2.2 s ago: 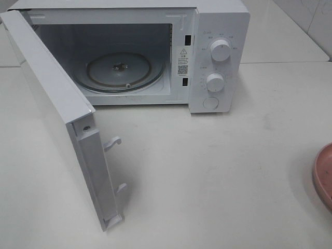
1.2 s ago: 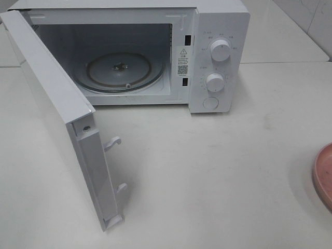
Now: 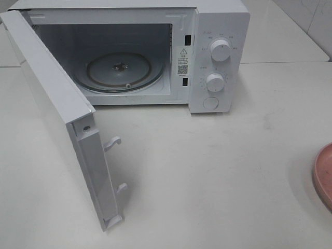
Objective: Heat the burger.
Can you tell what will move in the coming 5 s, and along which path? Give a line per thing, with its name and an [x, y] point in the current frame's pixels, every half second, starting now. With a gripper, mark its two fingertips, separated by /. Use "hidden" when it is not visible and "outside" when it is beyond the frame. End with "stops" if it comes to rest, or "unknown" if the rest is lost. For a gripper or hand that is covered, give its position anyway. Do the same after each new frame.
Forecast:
white microwave door: [64, 115] [64, 115] [64, 115] [64, 115] [64, 115] [69, 112] [78, 102] [93, 83] [105, 66] [105, 65] [105, 63]
black robot gripper: outside outside outside outside outside outside [86, 114]/[66, 89] [140, 94]/[116, 69] [189, 76]/[162, 53] [196, 74]/[168, 52] [199, 63]/[171, 45]

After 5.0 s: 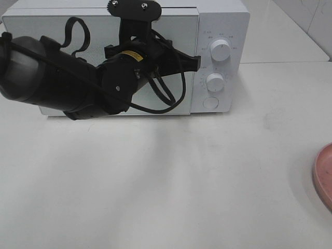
black robot gripper: [199, 63]/[171, 45] [197, 75]/[170, 56] [186, 110]/[154, 94] [126, 125]/[82, 116] [90, 134]/[38, 130] outside outside outside outside outside outside

